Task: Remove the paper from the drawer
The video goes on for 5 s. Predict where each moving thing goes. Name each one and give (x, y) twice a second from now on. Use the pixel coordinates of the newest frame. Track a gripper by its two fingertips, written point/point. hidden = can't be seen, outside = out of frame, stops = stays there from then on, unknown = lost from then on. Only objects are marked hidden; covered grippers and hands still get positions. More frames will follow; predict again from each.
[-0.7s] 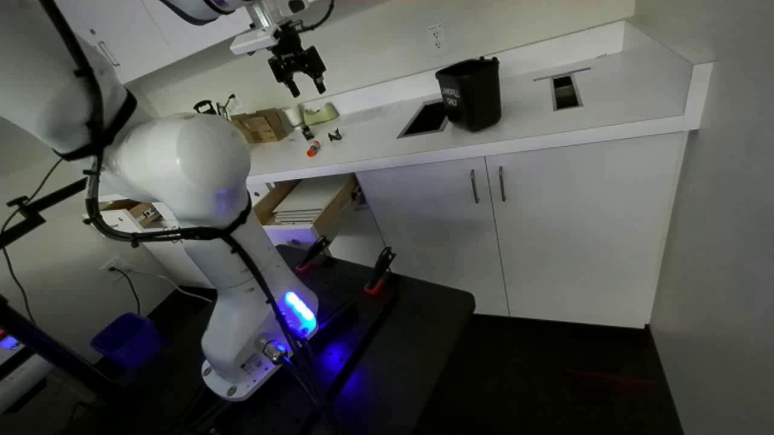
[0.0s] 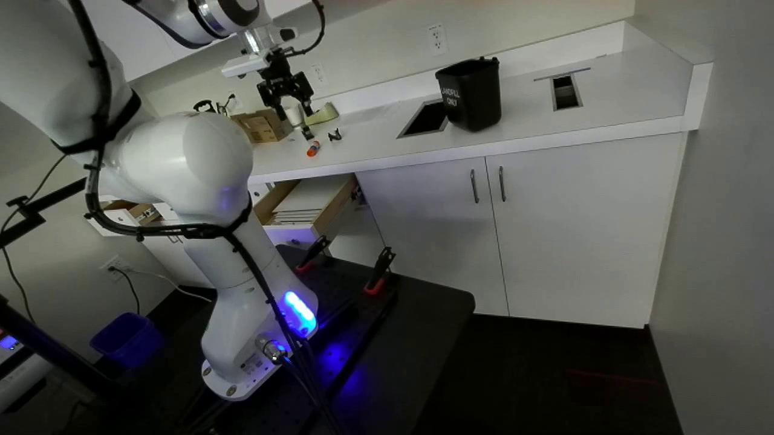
gripper: (310, 115)/(286, 119) (279, 162)/(254, 164) (280, 163)/(255, 165) (280, 185)/(254, 189) (281, 206)/(255, 208) (277, 221)/(251, 222) (280, 226)/(254, 228) (288, 228)/(263, 232) (285, 232)/(274, 235) (273, 229)/(271, 229) (265, 189)/(263, 190)

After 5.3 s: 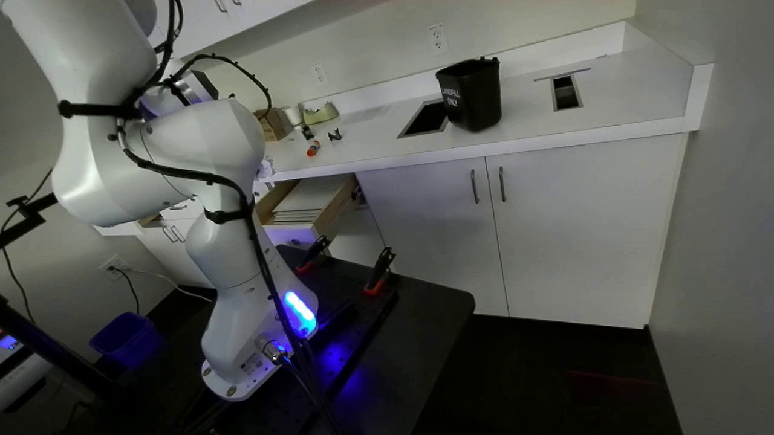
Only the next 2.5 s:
crumpled white paper: (262, 169) (262, 163) (303, 129) (338, 112) (340, 122) (341, 133)
gripper: (257, 173)/(255, 173) (256, 169)/(254, 170) (301, 128)/(300, 129) (336, 114)/(335, 114) (338, 124)/(336, 123) (334, 123)/(324, 121)

